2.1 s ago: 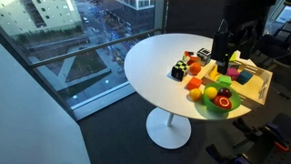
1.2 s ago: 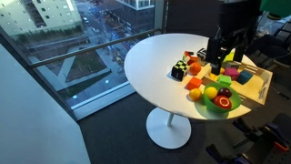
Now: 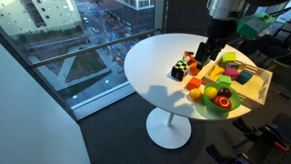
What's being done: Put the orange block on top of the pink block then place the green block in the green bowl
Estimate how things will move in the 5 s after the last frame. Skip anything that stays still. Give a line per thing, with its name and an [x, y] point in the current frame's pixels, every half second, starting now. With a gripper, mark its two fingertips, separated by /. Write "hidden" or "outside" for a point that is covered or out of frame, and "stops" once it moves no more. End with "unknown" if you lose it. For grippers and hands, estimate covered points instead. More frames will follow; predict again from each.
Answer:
gripper: [212, 60]/[199, 69] [212, 60]/[199, 68] [210, 64]/[197, 72] [209, 70]/[197, 78] [210, 73]/[198, 81] [205, 75]/[194, 82] [201, 76]/[190, 83] [198, 77]/[187, 84] [199, 75]/[188, 82] [199, 78]/[189, 85] [196, 78]/[190, 82]

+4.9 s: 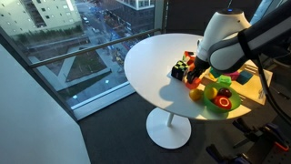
orange block: [193, 83] [197, 77] [209, 70] [224, 66] [237, 65] [238, 66] [237, 67] [236, 68] [236, 70] stops
gripper: [196, 79]/[190, 83] [200, 72]/[194, 76] [211, 65]/[205, 69] [226, 62]/[220, 65] [240, 61]/[233, 64] [244, 60]/[233, 65] [242, 61]/[227, 67] [240, 65]/[224, 70] [242, 71]/[224, 75] [242, 74]/[223, 76] [239, 77]/[220, 77]

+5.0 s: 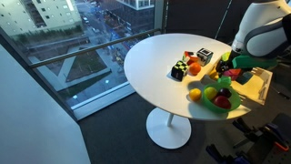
green block: [224, 82] [224, 82] [223, 82] [221, 80] [218, 75] [213, 69] [211, 69] [217, 70] [223, 77] [225, 84] [225, 87]
gripper: [239, 77]/[220, 77] [235, 79]/[217, 78] [231, 79]/[215, 78] [226, 79]/[216, 79] [224, 74]/[214, 73] [218, 66]/[209, 67] [215, 65]/[205, 67] [222, 65]/[213, 67] [227, 72]/[218, 75] [229, 80]/[220, 84] [232, 83]/[220, 89]

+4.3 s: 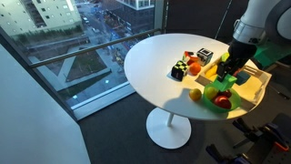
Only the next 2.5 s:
green block: [225, 82] [225, 85] [225, 88] stops
gripper: [228, 77]/[220, 81] [229, 83]/[221, 87] [235, 81]/[220, 88] [239, 78]/[225, 85] [248, 70]/[234, 77] [258, 58]/[244, 65]

